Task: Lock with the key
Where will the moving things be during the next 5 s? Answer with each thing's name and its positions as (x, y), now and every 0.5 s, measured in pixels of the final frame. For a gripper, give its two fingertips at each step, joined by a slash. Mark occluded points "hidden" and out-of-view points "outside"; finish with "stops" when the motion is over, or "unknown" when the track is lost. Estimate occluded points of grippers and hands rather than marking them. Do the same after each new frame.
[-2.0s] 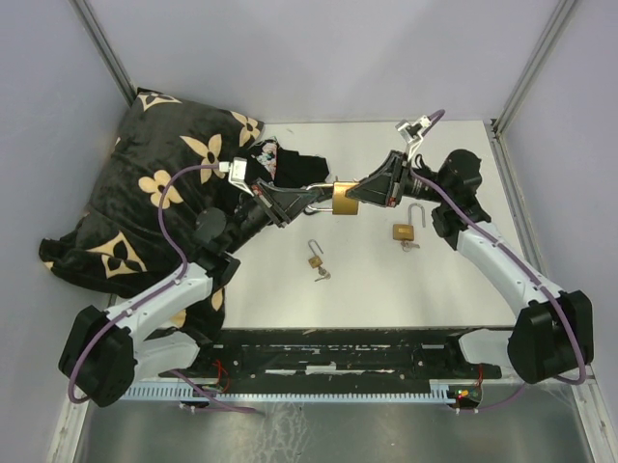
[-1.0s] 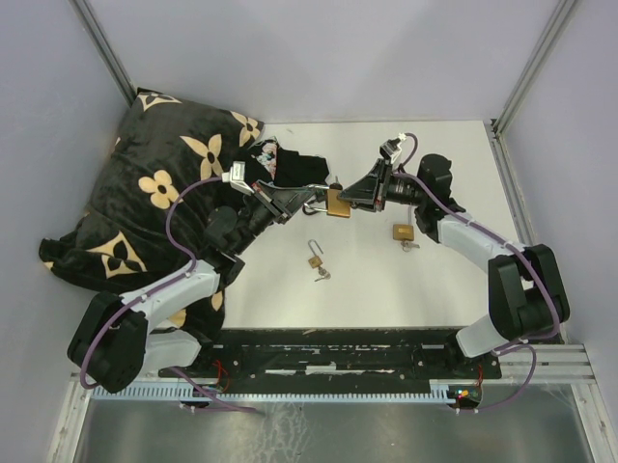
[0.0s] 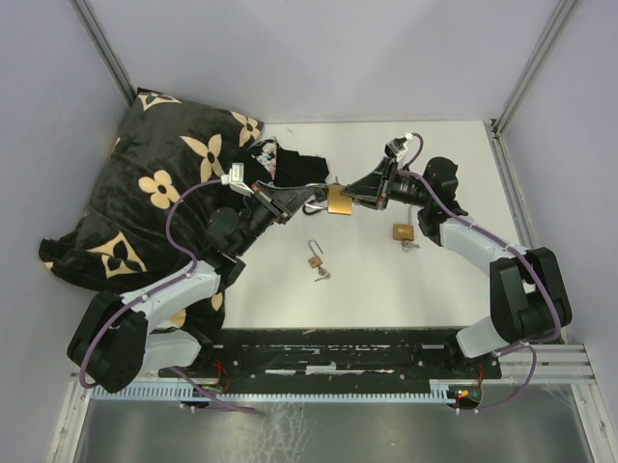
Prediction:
large brass padlock with keys: (332, 200) (335, 203) (337, 205) (338, 209) (338, 211) (338, 212) (336, 208) (336, 209) (338, 213) (340, 210) (342, 207)
robot's left gripper: (313, 188)/(313, 188) (317, 192)/(317, 192) (322, 200)/(323, 198) (328, 210)/(331, 205) (338, 212)/(340, 209) (339, 212)/(340, 212) (338, 205)/(338, 205) (338, 205)/(338, 205) (339, 210)/(339, 210) (332, 205)/(334, 203) (316, 205)/(319, 204)
robot's right gripper: (341, 192)/(341, 195) (346, 196)/(347, 197) (348, 198)/(349, 198) (347, 199)/(348, 200) (345, 201)/(346, 202) (344, 201)/(346, 202) (343, 206)/(344, 206) (342, 209)/(343, 209) (342, 212)/(343, 212) (343, 209)/(343, 209) (350, 204)/(349, 203)

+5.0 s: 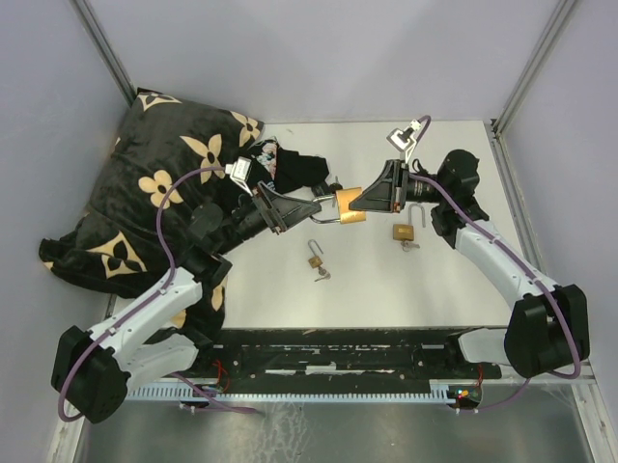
large brass padlock with keys: (342, 207) (343, 212) (345, 213) (347, 213) (347, 213) (347, 211) (348, 212) (349, 214) (354, 218) (363, 222) (367, 226)
robot's left gripper: (316, 205)/(320, 204) (320, 206)/(322, 205) (318, 212)/(320, 212) (321, 218)/(322, 218) (320, 220)/(320, 220) (322, 219)/(322, 219) (324, 218)/(324, 218) (326, 222)/(326, 222) (335, 210)/(335, 210) (344, 216)/(344, 216) (351, 248)/(351, 248)
robot's right gripper: (350, 204)/(349, 203) (351, 209)/(351, 208) (354, 209)/(354, 208) (355, 209)/(355, 208) (355, 212)/(354, 210) (354, 207)/(353, 205) (354, 206)/(353, 204) (354, 210)/(353, 209) (355, 219)/(354, 217) (365, 210)/(364, 208) (361, 210)/(361, 208)

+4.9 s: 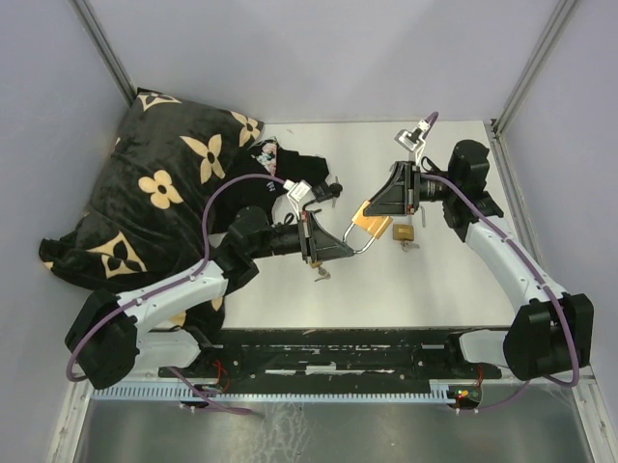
large brass padlock with keys: (368, 226) (364, 225) (360, 223) (360, 219) (359, 214) (360, 213) (361, 211) (362, 209) (363, 208) stops
robot's left gripper: (354, 250)/(354, 250) (339, 236)/(339, 236) (339, 236)/(339, 236) (339, 230)/(339, 230) (341, 224)/(341, 224) (342, 222)/(342, 222) (344, 221)/(344, 221) (348, 218)/(348, 218) (347, 219)/(347, 219) (350, 217)/(350, 217) (351, 215)/(351, 215)
robot's right gripper: (362, 210)/(361, 208) (360, 212)/(360, 210) (359, 212)/(359, 210) (357, 208)/(358, 207) (357, 199)/(358, 198) (357, 198)/(358, 196) (357, 196)/(358, 195) (358, 192)/(359, 191) (358, 195)/(359, 193) (358, 190)/(360, 188) (358, 189)/(360, 187)

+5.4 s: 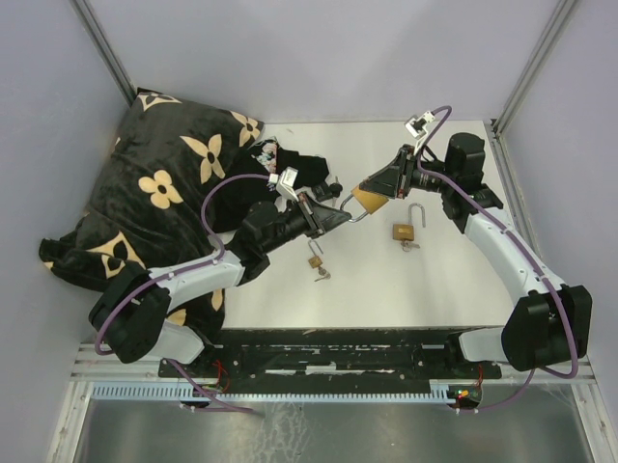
large brass padlock with keys: (365, 203) (367, 200) (371, 198) (370, 199) (356, 212) (352, 226) (351, 204) (341, 151) (356, 156) (365, 161) (363, 162)
robot's left gripper: (352, 214)/(352, 214) (357, 218)/(357, 218) (354, 207)/(354, 207) (351, 202)/(352, 202) (343, 194)/(343, 194) (340, 193)/(340, 193) (334, 172)/(334, 172) (337, 119)/(338, 120) (368, 123)/(368, 124) (369, 128)/(369, 129) (360, 106)/(361, 107)
robot's right gripper: (359, 187)/(361, 185) (361, 188)/(363, 186) (369, 181)/(371, 179) (371, 180)/(372, 179) (365, 197)/(366, 197) (359, 204)/(361, 205) (373, 179)/(370, 185) (394, 147)/(379, 171) (374, 133)/(358, 161) (372, 133)/(357, 162) (373, 139)/(358, 168)

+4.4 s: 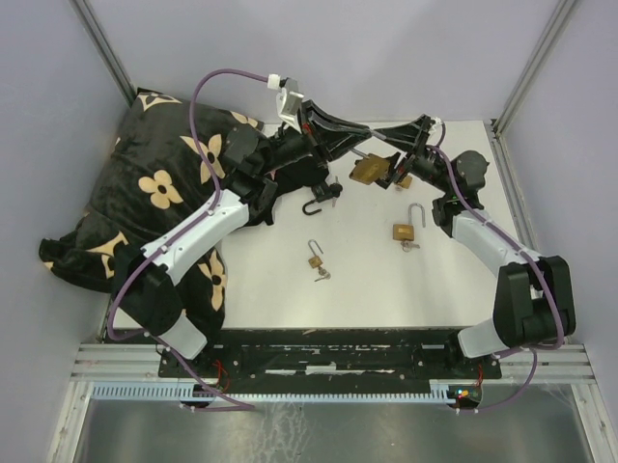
large brass padlock with keys: (365, 161) (363, 162) (361, 162) (359, 163) (355, 164) (347, 160) (346, 162) (355, 171) (355, 179) (354, 189) (375, 185)
robot's left gripper: (369, 128)/(369, 129) (360, 106)/(361, 107) (367, 125)/(367, 126) (354, 127)/(355, 128) (359, 133)/(360, 134) (347, 122)/(348, 123) (340, 122)/(340, 122) (350, 128)/(351, 128) (352, 130)/(352, 131) (330, 155)/(332, 161) (314, 175)/(320, 185)
robot's right gripper: (372, 131)/(357, 159) (374, 139)/(359, 168) (369, 130)/(353, 157) (367, 137)/(352, 163) (369, 135)/(355, 161) (392, 135)/(389, 141) (382, 185)/(388, 146) (365, 181)/(367, 158) (360, 183)/(360, 180) (359, 196)/(358, 195) (381, 191)/(384, 187)

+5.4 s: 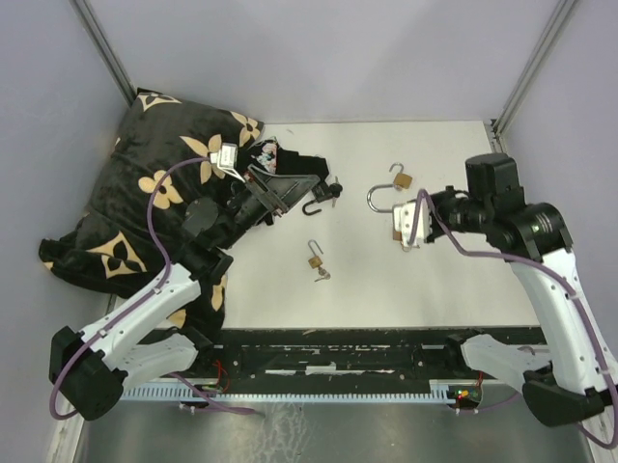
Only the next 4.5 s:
large brass padlock with keys: (394, 208) (383, 209) (379, 227) (379, 229) (379, 231) (379, 236) (377, 239) (374, 240) (366, 228) (360, 181)
robot's left gripper: (314, 178)/(318, 176) (317, 196)/(331, 227) (346, 212)/(353, 246) (356, 219)/(360, 237) (361, 233)/(362, 234) (360, 237)/(360, 238) (359, 240)/(359, 241) (359, 236)/(359, 237) (352, 219)/(356, 234) (314, 203)/(326, 223)
robot's right gripper: (409, 209)/(409, 202) (395, 215)/(394, 208) (388, 230)/(387, 223) (389, 232)/(387, 226) (388, 232)/(387, 226) (386, 237)/(385, 230) (382, 242)/(381, 236) (380, 244)/(379, 238) (371, 233)/(370, 228) (368, 190)/(368, 187)

